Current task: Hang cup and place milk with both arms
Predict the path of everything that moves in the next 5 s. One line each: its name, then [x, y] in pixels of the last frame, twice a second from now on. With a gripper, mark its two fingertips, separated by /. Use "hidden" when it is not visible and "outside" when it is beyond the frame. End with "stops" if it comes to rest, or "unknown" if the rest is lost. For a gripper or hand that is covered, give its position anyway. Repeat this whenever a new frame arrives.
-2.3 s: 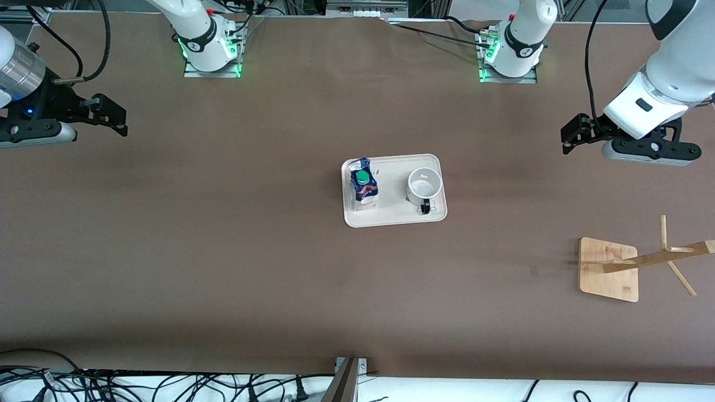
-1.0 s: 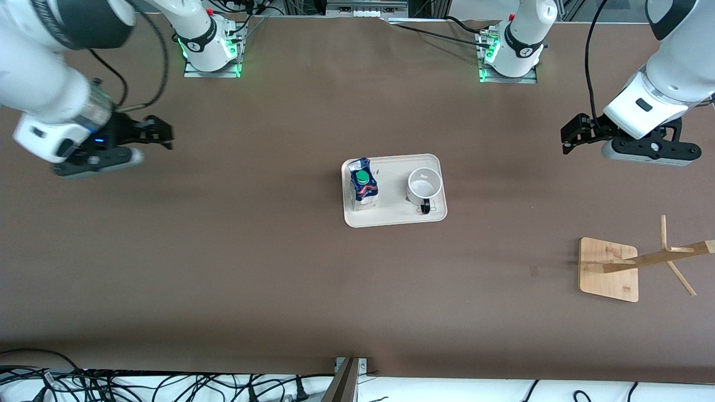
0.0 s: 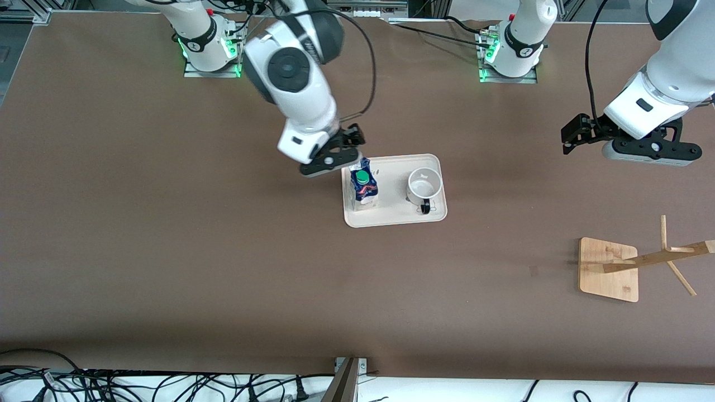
blue and white milk carton: [363, 182] [363, 182] [363, 182] [363, 184] [362, 186] [297, 203] [234, 213] [190, 201] [193, 195] stops
robot's left gripper: [566, 151]/[611, 155] [566, 151]/[611, 155] [566, 151]/[611, 155] [566, 151]/[611, 155] [566, 151]/[611, 155] [566, 151]/[610, 155] [566, 151]/[610, 155] [565, 150]/[610, 155] [565, 150]/[610, 155] [557, 152]/[601, 154] [543, 161]/[586, 162]
robot's right gripper: [317, 161]/[351, 151] [338, 172]/[371, 164] [341, 172]/[371, 166] [346, 172]/[368, 167] [348, 171]/[367, 167] [301, 179]/[322, 176] [204, 200]/[224, 197] [168, 185]/[186, 183] stops

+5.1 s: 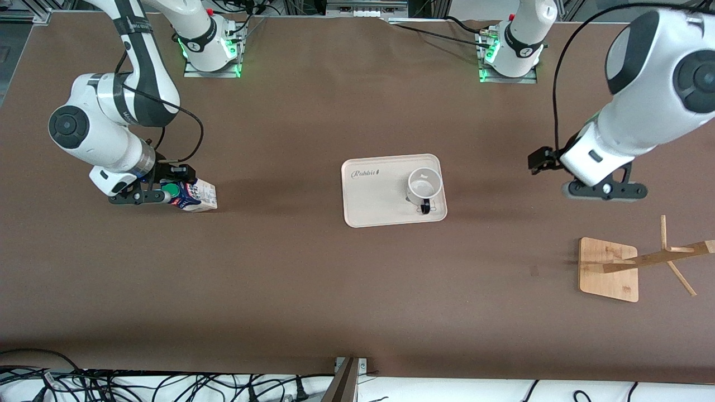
white smiley mug with black handle: [423, 186] [423, 186] [423, 186] [423, 186] [423, 186] [438, 196] [459, 209] [522, 228] [608, 251] [631, 243] [644, 232]
robot's left gripper: [535, 169]/[577, 171] [515, 188]/[555, 190] [448, 193]/[484, 191] [402, 188]/[434, 183] [395, 187]/[422, 184] [406, 189]/[412, 188] [424, 204]/[426, 204] [511, 240]/[514, 240] [592, 251]/[595, 251] [603, 239]/[605, 239] [618, 231]/[620, 231]
robot's right gripper: [168, 183]/[190, 182] [154, 187]/[187, 185] [130, 184]/[167, 182] [109, 161]/[149, 158] [85, 147]/[127, 145] [84, 144]/[125, 142] [80, 142]/[123, 139] [73, 143]/[117, 141] stops

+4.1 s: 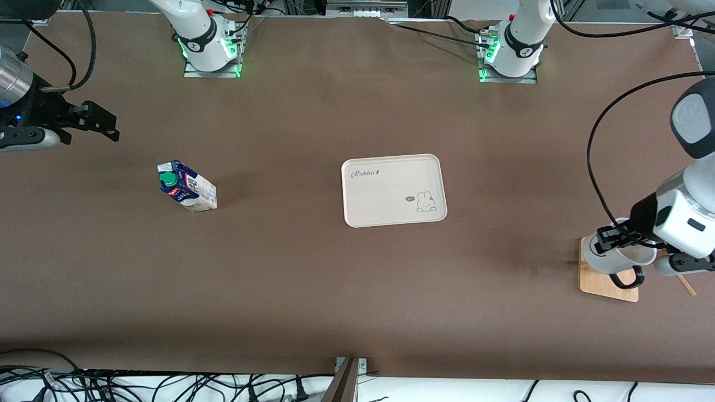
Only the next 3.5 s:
white smiley mug with black handle: [619, 254] [632, 242] [646, 230] [661, 222] [672, 236] [667, 272] [660, 265] [655, 261]
robot's left gripper: [597, 249]/[600, 249] [604, 238]/[607, 238] [620, 229]/[622, 229] [647, 221]/[649, 221] [658, 222]/[660, 222] [636, 223]/[659, 223] [582, 192]/[626, 202] [583, 181]/[630, 189]

